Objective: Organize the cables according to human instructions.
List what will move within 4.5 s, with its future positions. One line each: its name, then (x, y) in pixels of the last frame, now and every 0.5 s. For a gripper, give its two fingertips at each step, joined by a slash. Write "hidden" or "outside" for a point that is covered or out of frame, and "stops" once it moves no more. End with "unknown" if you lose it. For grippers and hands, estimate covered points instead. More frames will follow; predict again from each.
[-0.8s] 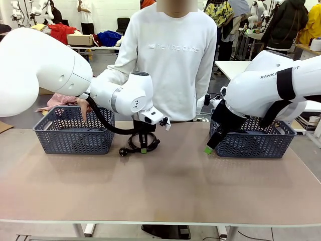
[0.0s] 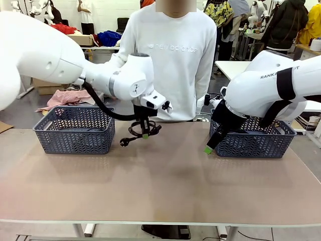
coiled black power cable: (142, 132) (139, 109) (119, 96) (99, 99) (89, 108) (84, 115) (84, 118) (85, 123) (86, 128) (87, 133)
robot's left gripper: (146, 139)/(145, 137) (143, 116)/(143, 114) (122, 101)/(122, 99) (102, 104)/(102, 101) (90, 113)/(91, 110) (85, 120)/(85, 118) (83, 123)/(84, 119) (82, 125)/(85, 112) stops

